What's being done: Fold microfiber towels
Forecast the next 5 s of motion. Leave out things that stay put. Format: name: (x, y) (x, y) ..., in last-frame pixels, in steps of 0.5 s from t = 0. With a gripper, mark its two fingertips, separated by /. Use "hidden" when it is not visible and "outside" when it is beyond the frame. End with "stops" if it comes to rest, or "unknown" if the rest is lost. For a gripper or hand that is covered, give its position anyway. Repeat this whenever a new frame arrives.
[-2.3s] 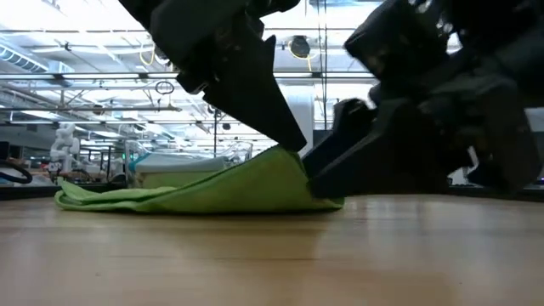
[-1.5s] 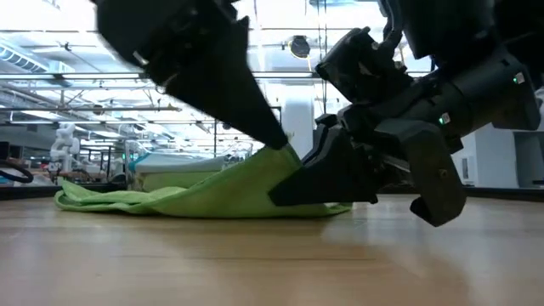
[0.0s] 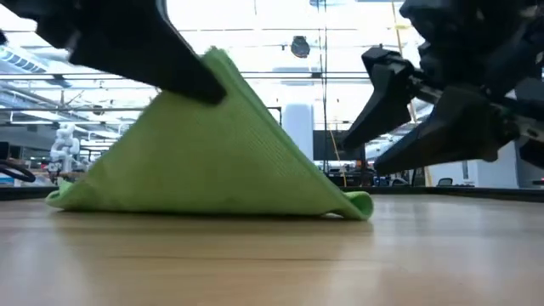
green microfiber towel: (211, 155) (202, 141) (200, 138) (201, 139) (252, 132) (298, 112) (306, 103) (338, 115) (299, 132) (285, 172) (288, 188)
robot's left gripper: (225, 101)/(225, 101) (208, 60)/(208, 60) (205, 44)/(205, 44) (207, 44)/(207, 44) (229, 65)/(229, 65) outside outside (290, 24)/(290, 24) (190, 13)/(190, 12) (219, 120)/(220, 120) (212, 174)/(212, 174)
robot's right gripper: (373, 169)/(347, 147) (365, 186)/(338, 161) (343, 208)/(324, 175) (341, 208)/(334, 194) (383, 122)/(383, 121) (397, 38)/(397, 38) (399, 28)/(399, 28) (457, 57)/(457, 58) (459, 37)/(458, 38) (346, 127)/(346, 127) (345, 144)/(345, 144)

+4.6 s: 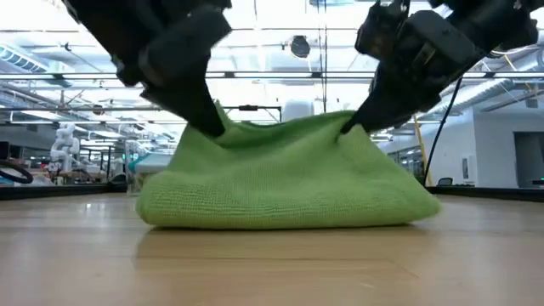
green microfiber towel: (285, 181) (289, 190) (292, 199) (289, 202) (284, 204) (278, 207) (275, 207) (274, 207) stops
robot's left gripper: (220, 131)/(220, 131) (215, 176)/(215, 176) (215, 177)/(216, 177) (196, 151)/(212, 156) (230, 152)/(241, 153) (180, 205)/(184, 207) (176, 130)/(179, 129) (231, 130)/(236, 126) (260, 86)/(270, 75) (252, 145)/(260, 141) (213, 194)/(217, 199)
robot's right gripper: (344, 134)/(344, 134) (341, 144)/(341, 144) (338, 154)/(339, 156) (335, 133)/(337, 138) (297, 149)/(299, 151) (292, 216)/(294, 215) (279, 182)/(281, 183) (320, 131)/(319, 134) (382, 156)/(378, 159) (348, 134)/(346, 137) (346, 200)/(346, 200)

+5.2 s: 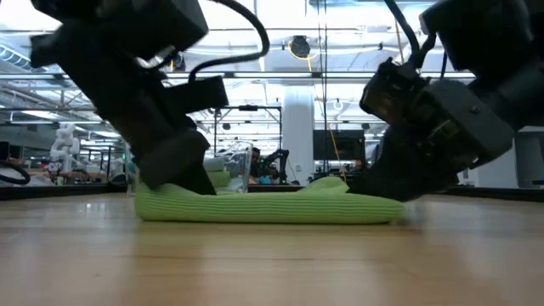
green microfiber towel: (268, 207) (269, 206) (245, 198) (240, 200) (240, 200) (239, 200) (238, 201) (237, 202) (243, 203) stops
robot's left gripper: (212, 202)/(215, 207) (244, 188)/(247, 192) (243, 123)/(246, 121) (240, 85)/(243, 79) (177, 180)/(189, 178) (168, 192)/(187, 186) (165, 190)/(173, 188) (199, 174)/(201, 173) (213, 167)/(217, 167) (230, 126)/(243, 120) (292, 96)/(304, 84)
robot's right gripper: (346, 218)/(346, 218) (318, 199)/(318, 199) (326, 137)/(326, 137) (344, 144)/(344, 144) (362, 159)/(362, 159) (354, 130)/(354, 130) (326, 168)/(326, 168) (323, 171)/(323, 171) (325, 173)/(325, 173) (344, 200)/(344, 200) (381, 176)/(381, 176)

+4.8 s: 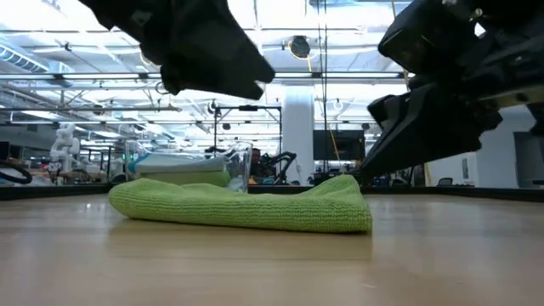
green microfiber towel: (244, 207) (244, 207) (250, 206) (253, 200) (259, 183) (263, 170) (255, 146) (289, 77) (323, 98) (335, 146) (325, 177)
robot's left gripper: (263, 96)/(274, 81) (347, 137)/(367, 151) (343, 216)/(358, 241) (342, 206)/(343, 208) (332, 138)/(332, 138) (330, 127)/(330, 128) (327, 98)/(327, 98) outside outside outside (271, 149)/(272, 149)
robot's right gripper: (365, 175)/(365, 175) (410, 169)/(410, 169) (409, 151)/(409, 151) (408, 141)/(406, 142) (388, 153)/(351, 138) (376, 219)/(356, 192) (358, 175)/(358, 174) outside outside (475, 26)/(474, 28) (357, 154)/(357, 154)

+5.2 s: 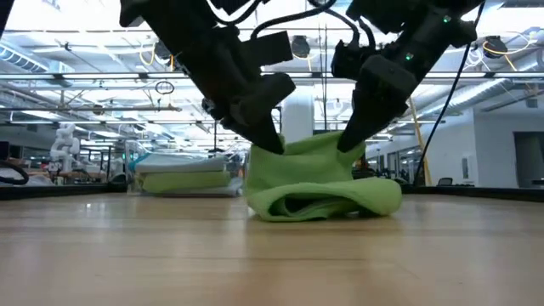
green microfiber towel: (318, 184) (314, 181) (289, 118) (335, 30) (276, 143) (258, 175) (256, 176) (254, 180) (259, 190) stops
robot's left gripper: (271, 158)/(271, 158) (264, 136)/(265, 137) (240, 38)/(241, 37) outside (235, 120)/(236, 120) (228, 139)/(228, 140) (222, 147)/(222, 148) (221, 139)/(219, 137) (217, 158)/(207, 153) (233, 103)/(228, 95) (263, 172)/(268, 171)
robot's right gripper: (346, 153)/(346, 153) (337, 136)/(337, 136) (305, 68)/(305, 68) outside (312, 135)/(312, 136) (303, 139)/(303, 139) (299, 163)/(299, 164) (313, 165)/(311, 167) (344, 157)/(325, 177) (328, 143)/(309, 157) (320, 130)/(303, 141)

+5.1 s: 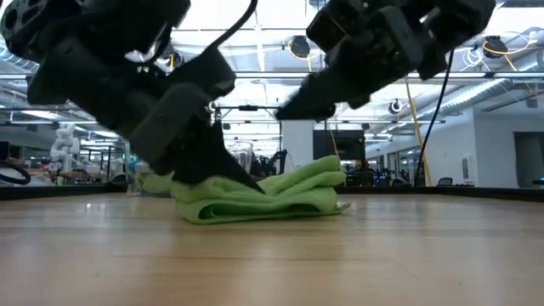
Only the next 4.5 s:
green microfiber towel: (262, 195) (258, 194) (256, 196) (255, 199) (257, 199) (257, 198) (257, 194) (245, 172) (238, 104) (214, 107)
robot's left gripper: (259, 195)/(263, 196) (257, 160)/(258, 157) (242, 155)/(243, 152) (241, 146)/(247, 140) (213, 188)/(232, 169) (214, 210)/(243, 184) (234, 202)/(246, 183) (239, 164)/(239, 163) (220, 86)/(220, 86) (205, 91)/(205, 91)
robot's right gripper: (295, 109)/(282, 122) (285, 112)/(272, 126) (283, 169)/(275, 173) (285, 201)/(280, 203) (293, 207)/(287, 207) (299, 217)/(292, 216) (299, 221)/(292, 219) (304, 183)/(296, 182) (354, 84)/(344, 89) (356, 85)/(348, 86)

